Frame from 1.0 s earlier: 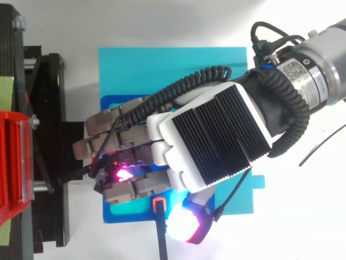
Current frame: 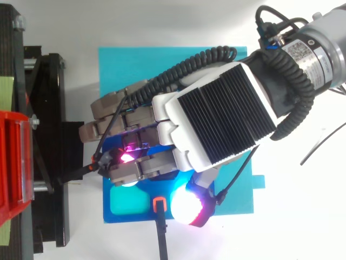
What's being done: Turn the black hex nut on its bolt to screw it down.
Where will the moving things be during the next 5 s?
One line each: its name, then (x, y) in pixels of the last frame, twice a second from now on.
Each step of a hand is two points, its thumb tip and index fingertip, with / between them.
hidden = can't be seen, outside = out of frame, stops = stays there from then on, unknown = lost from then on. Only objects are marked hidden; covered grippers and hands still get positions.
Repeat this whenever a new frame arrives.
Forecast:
five-fingered robot hand: (184, 210)/(124, 172) (181, 200)/(124, 171) (180, 197)/(123, 170) (180, 196)/(124, 169) (180, 198)/(124, 171) (180, 201)/(125, 174) (181, 203)/(125, 174) (182, 201)/(125, 174) (182, 195)/(124, 171) (182, 192)/(124, 168) (182, 192)/(124, 168)

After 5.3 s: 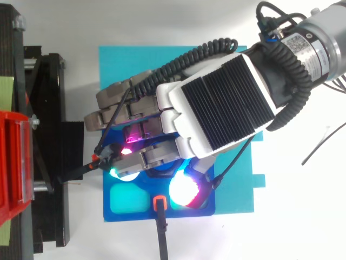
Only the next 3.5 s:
five-fingered robot hand: (182, 192)/(124, 168) (194, 206)/(126, 177) (205, 219)/(129, 185) (276, 186)/(201, 129) (305, 175)/(233, 111) (310, 181)/(239, 119) (312, 183)/(241, 123) (312, 183)/(241, 123)

